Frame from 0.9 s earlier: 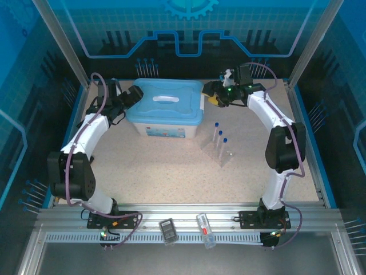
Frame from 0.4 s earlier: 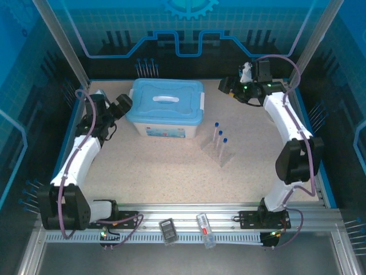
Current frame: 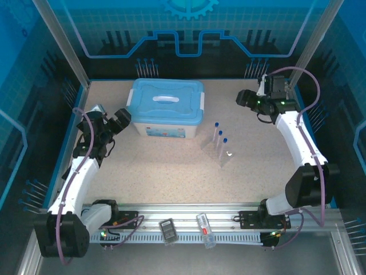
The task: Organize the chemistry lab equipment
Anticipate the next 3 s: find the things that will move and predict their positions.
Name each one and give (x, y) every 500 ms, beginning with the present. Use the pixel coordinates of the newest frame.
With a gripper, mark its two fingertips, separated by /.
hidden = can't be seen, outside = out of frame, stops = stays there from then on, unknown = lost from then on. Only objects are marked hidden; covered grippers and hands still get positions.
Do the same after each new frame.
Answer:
robot's left gripper: (111, 125)/(126, 113) (121, 134)/(140, 130) (122, 136)/(142, 135) (124, 130)/(144, 132) (123, 127)/(142, 129) stops
robot's right gripper: (240, 98)/(253, 104) (249, 115)/(266, 118) (249, 119)/(267, 121) (244, 124)/(261, 123) (239, 127)/(256, 125) stops

